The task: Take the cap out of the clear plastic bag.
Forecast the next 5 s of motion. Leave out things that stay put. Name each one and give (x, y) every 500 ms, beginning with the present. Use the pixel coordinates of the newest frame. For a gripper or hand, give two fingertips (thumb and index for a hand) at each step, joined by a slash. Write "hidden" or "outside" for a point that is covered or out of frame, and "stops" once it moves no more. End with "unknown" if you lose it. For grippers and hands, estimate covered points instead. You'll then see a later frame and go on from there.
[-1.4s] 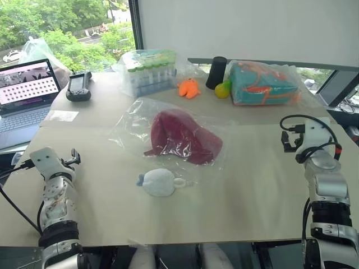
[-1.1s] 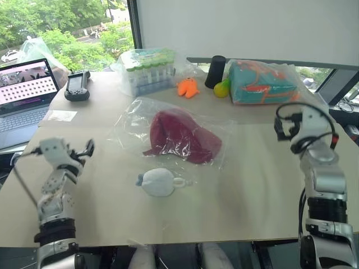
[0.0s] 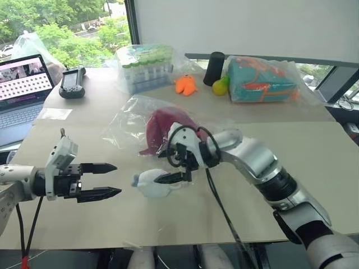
pale blue plush toy: (154, 183) (152, 181) (151, 180) (150, 178) (148, 177) (173, 124) (228, 102) (264, 117) (263, 119) hidden (277, 124)
left gripper: (117, 168)/(122, 191) (118, 170)/(123, 192) (119, 172)/(125, 194) (118, 173)/(125, 195) (118, 173)/(125, 195) (125, 164)/(133, 187) (139, 157)/(147, 181) (146, 157)/(155, 181) (146, 159)/(155, 183) (150, 154)/(160, 179) (154, 153)/(164, 178)
right gripper: (154, 180)/(157, 156) (152, 182)/(155, 161) (149, 183)/(153, 165) (148, 183)/(151, 169) (147, 181)/(149, 170) (170, 127)/(174, 119) (223, 103)/(231, 98) (261, 111)/(275, 109) (259, 94)/(279, 93) (237, 129)/(248, 114) (229, 156)/(238, 136)

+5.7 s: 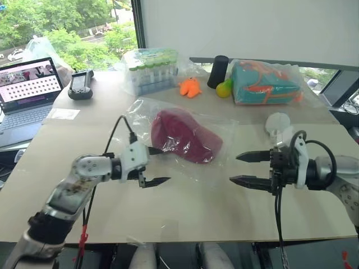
red baseball cap: (185, 136) (185, 136) (185, 137) (184, 138) (188, 138) (183, 137) (170, 134) (158, 130) (151, 126) stops
clear plastic bag: (172, 136) (172, 136) (172, 137) (173, 138) (177, 139) (172, 137) (160, 132) (149, 128) (144, 125) stops
left gripper: (164, 151)/(171, 178) (183, 159)/(182, 186) (186, 160)/(180, 184) (185, 154)/(182, 171) (187, 154)/(186, 162) (178, 153)/(178, 157) (160, 149)/(159, 152) (144, 145)/(143, 147) (136, 142)/(134, 146) (130, 145)/(127, 157) (135, 130)/(136, 144)
right gripper: (229, 179)/(236, 158) (231, 181)/(240, 161) (231, 178)/(242, 157) (229, 178)/(240, 158) (229, 176)/(240, 157) (228, 175)/(240, 156) (226, 174)/(238, 155) (224, 172)/(236, 153) (219, 169)/(231, 150) (217, 168)/(227, 149) (216, 167)/(225, 148)

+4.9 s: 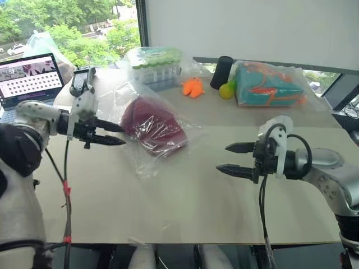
pale blue plush toy: (281, 127) (281, 127) (281, 127) (279, 126) (276, 125) (284, 129) (284, 129) (277, 126) (275, 124) stops
left gripper: (126, 131)/(126, 142) (174, 126)/(177, 149) (169, 133)/(173, 157) (140, 117)/(154, 133) (107, 99)/(134, 108) (116, 63)/(146, 73) (162, 107)/(176, 132) (154, 126)/(160, 143) (151, 144)/(151, 160) (96, 73)/(121, 76) (111, 85)/(133, 92)
right gripper: (216, 167)/(225, 149) (215, 166)/(224, 147) (214, 166)/(224, 148) (210, 166)/(220, 148) (206, 167)/(215, 148) (202, 168)/(211, 150) (200, 165)/(210, 147) (201, 166)/(210, 147) (201, 168)/(210, 150) (196, 165)/(206, 148) (198, 151)/(211, 136)
human hand: outside outside (42, 47)/(47, 48) (74, 67)/(79, 68) (84, 75)/(90, 75) (54, 16)/(59, 20) outside outside outside outside outside

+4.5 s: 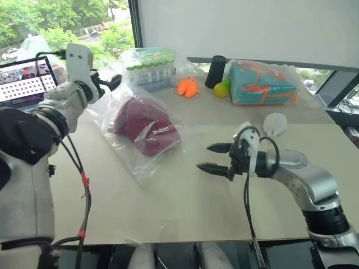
clear plastic bag: (141, 127) (139, 127) (138, 127) (138, 128) (139, 127) (139, 124) (138, 120) (138, 118) (138, 118) (140, 119) (141, 120)
left gripper: (96, 73)/(121, 76) (111, 85)/(133, 92) (125, 97)/(145, 108) (143, 135)/(158, 156) (138, 151)/(154, 168) (140, 145)/(151, 155) (140, 134)/(142, 136) (132, 115)/(133, 118) (135, 115)/(135, 117) (140, 120)/(140, 122) (142, 122)/(143, 123)
right gripper: (196, 165)/(206, 148) (198, 151)/(211, 136) (201, 136)/(216, 125) (203, 135)/(219, 125) (201, 140)/(216, 128) (196, 146)/(210, 133) (184, 151)/(196, 135) (159, 153)/(170, 131) (153, 150)/(164, 125) (158, 153)/(168, 128) (164, 150)/(171, 126)

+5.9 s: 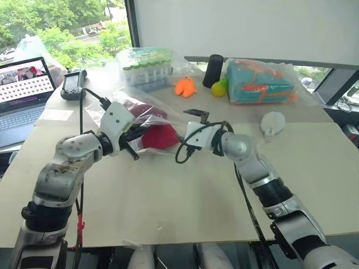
right gripper: (176, 134)/(183, 112) (172, 134)/(181, 113) (169, 136)/(175, 125) (166, 149)/(171, 141) (168, 151)/(171, 143) (166, 149)/(169, 141) (164, 143)/(166, 134) stops

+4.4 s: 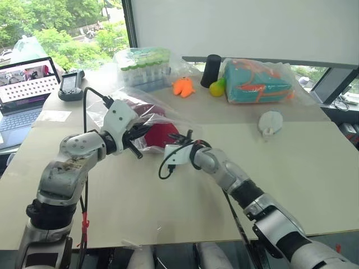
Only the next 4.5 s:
red baseball cap: (150, 124) (149, 124) (148, 123) (147, 121) (150, 125) (187, 95) (217, 59) (204, 98) (192, 131) (197, 127)
clear plastic bag: (142, 120) (142, 120) (141, 119) (141, 119) (143, 120) (147, 123) (147, 126) (157, 137) (165, 146) (166, 150)
left gripper: (152, 125)/(153, 127) (152, 125)/(153, 127) (153, 125)/(153, 127) (153, 124)/(153, 126) (152, 127)/(153, 128) (156, 127)/(156, 129) (159, 139)/(160, 142) (155, 163)/(153, 167) (122, 161)/(124, 164) (72, 140)/(85, 139)
right gripper: (164, 146)/(168, 135) (164, 144)/(167, 134) (161, 143)/(164, 133) (159, 136)/(161, 132) (173, 138)/(175, 134) (233, 87)/(234, 83) (250, 50)/(252, 45) (212, 115)/(214, 111) (213, 151)/(219, 146) (247, 129)/(262, 123)

